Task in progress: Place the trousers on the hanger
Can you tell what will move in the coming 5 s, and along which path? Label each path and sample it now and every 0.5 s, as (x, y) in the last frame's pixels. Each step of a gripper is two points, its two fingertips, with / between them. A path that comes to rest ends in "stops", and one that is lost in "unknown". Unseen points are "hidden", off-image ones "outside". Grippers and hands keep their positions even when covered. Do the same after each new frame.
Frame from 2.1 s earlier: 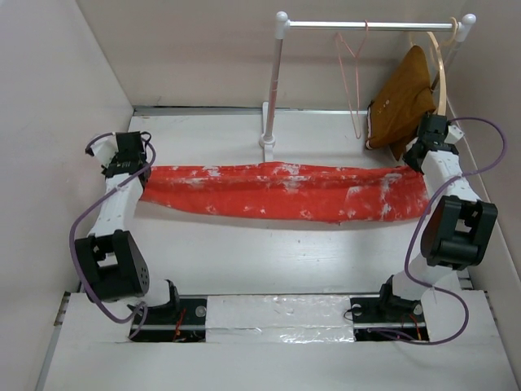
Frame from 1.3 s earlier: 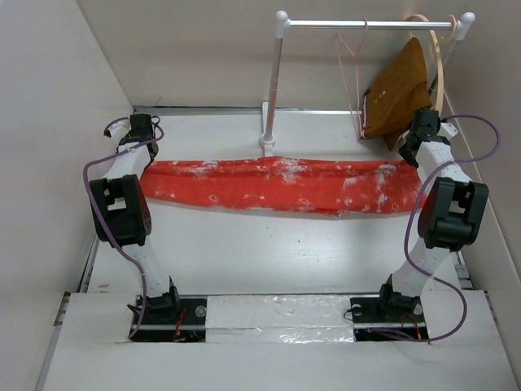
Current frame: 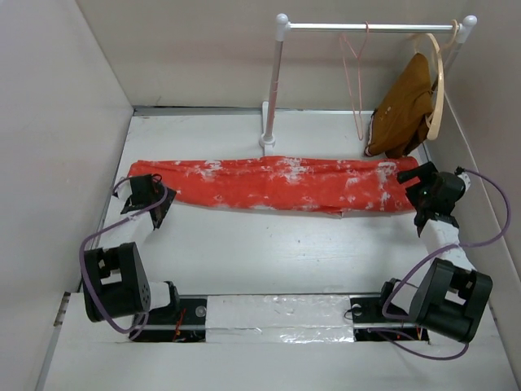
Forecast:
red and white trousers: (285, 184) (285, 184) (285, 188) (279, 197) (276, 200) (268, 201) (243, 204) (246, 193) (288, 199) (281, 199) (285, 200)
robot's left gripper: (161, 215)/(172, 195) (168, 199)/(172, 191) (164, 202)/(165, 200) (150, 222)/(158, 203) (204, 193)/(205, 192) (250, 214)/(252, 213) (249, 215)/(251, 215) (277, 231)/(279, 231) (307, 208)/(310, 207) (324, 240)/(326, 240) (297, 229)/(299, 228)
robot's right gripper: (400, 173)/(413, 192) (400, 201)/(408, 218) (404, 207)/(404, 207) (408, 207)/(421, 226) (411, 216)/(413, 223) (397, 189)/(397, 189) (321, 194)/(321, 194) (330, 138)/(330, 138) (361, 123)/(361, 123) (344, 125)/(344, 125) (318, 128)/(318, 128)

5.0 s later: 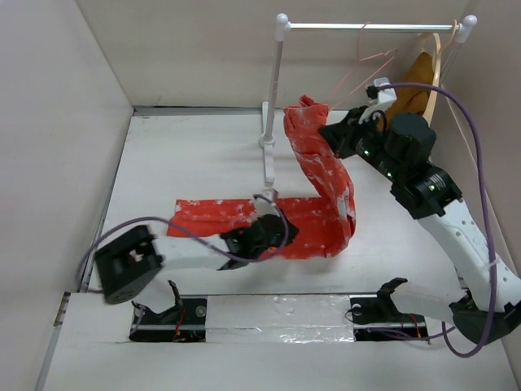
red and white trousers: (285, 200) (267, 213) (250, 226) stops
pink wire hanger: (357, 77) (353, 80) (352, 83) (353, 81) (354, 78) (356, 75) (353, 72) (351, 72) (354, 77) (356, 81) (354, 87)
robot's left gripper: (297, 228)/(299, 228) (192, 189)/(194, 188) (183, 196)/(185, 194) (222, 210)/(228, 207) (210, 208)/(214, 203) (241, 197)/(243, 197) (266, 210)/(268, 210) (264, 210)/(266, 210) (264, 211)/(267, 210) (264, 210)/(267, 210) (265, 201)/(274, 200)
robot's right gripper: (318, 128)/(318, 128) (210, 165)/(211, 164) (216, 210)/(219, 208) (304, 228)/(304, 228) (314, 234)/(314, 234) (359, 121)/(364, 121) (358, 94)/(379, 94) (364, 101)/(372, 101) (365, 90)/(383, 89) (355, 112)/(355, 112) (353, 108)/(353, 108)

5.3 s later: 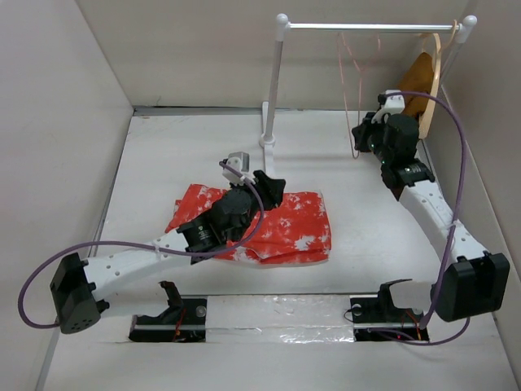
red and white trousers: (250, 226) (250, 226) (250, 226) (250, 226) (250, 226) (250, 226) (250, 226) (250, 226) (250, 226) (260, 224) (273, 221)
pink wire hanger: (353, 91) (341, 126) (332, 152) (326, 175) (324, 192) (329, 214) (329, 226) (327, 228) (324, 228) (311, 227) (294, 227)
robot's left gripper: (272, 181)/(283, 180) (314, 134)/(328, 135) (327, 145)/(339, 147) (330, 143)/(336, 144) (322, 162)/(325, 163) (322, 182)/(325, 182) (319, 201)/(321, 201) (315, 206)/(318, 206) (308, 205)/(311, 205) (290, 204)/(293, 203) (269, 208)/(272, 207)
robot's right gripper: (353, 128)/(353, 128) (335, 183)/(335, 183) (333, 193)/(333, 193) (333, 199)/(333, 199) (328, 204)/(347, 200) (343, 205)/(343, 205) (331, 223)/(332, 222) (317, 222)/(328, 220) (318, 223)/(318, 223) (326, 221)/(326, 221) (346, 211)/(346, 211)

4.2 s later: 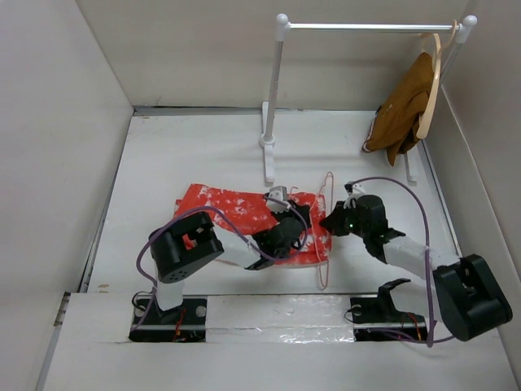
red and white trousers: (251, 226) (264, 223) (278, 220) (285, 218) (285, 217) (286, 213) (287, 209) (291, 208) (297, 207) (298, 204) (324, 167)
pink wire hanger: (322, 227) (305, 227) (288, 227) (281, 226) (283, 224) (285, 212) (287, 201) (292, 198) (297, 194) (299, 185) (321, 125)
robot's left gripper: (305, 205)/(307, 204) (281, 205)/(283, 204) (266, 208)/(269, 208) (267, 202)/(269, 202) (280, 201)/(283, 201) (285, 189)/(288, 190) (281, 169)/(285, 169) (291, 169)/(294, 170) (298, 163)/(302, 163) (296, 148)/(314, 150) (252, 120)/(268, 121)
robot's right gripper: (320, 222)/(320, 222) (331, 221)/(331, 221) (348, 209)/(348, 209) (355, 208)/(355, 208) (353, 207)/(353, 207) (336, 189)/(337, 189) (291, 206)/(301, 199) (283, 203)/(284, 203) (281, 199)/(281, 199) (287, 193)/(287, 193) (305, 135)/(305, 135)

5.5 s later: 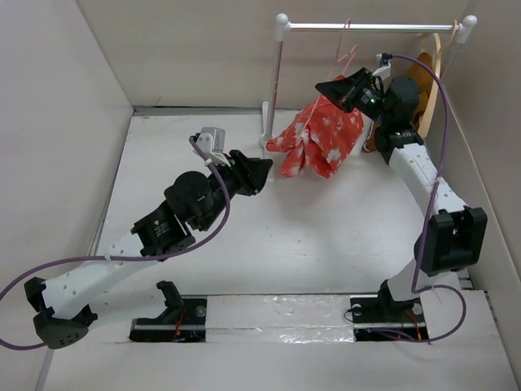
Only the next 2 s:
red and white trousers: (322, 134) (339, 126) (335, 126) (336, 121) (339, 118)
pink wire hanger: (329, 91) (341, 77) (341, 83) (344, 83) (345, 82)
robot's left gripper: (260, 158)/(270, 159) (260, 167)/(270, 168) (253, 168)/(265, 168) (238, 176)/(258, 175) (218, 188)/(238, 184)
robot's right gripper: (318, 84)/(318, 84) (329, 71)/(329, 71) (330, 82)/(331, 86) (340, 88)/(350, 97) (344, 147)/(357, 146)

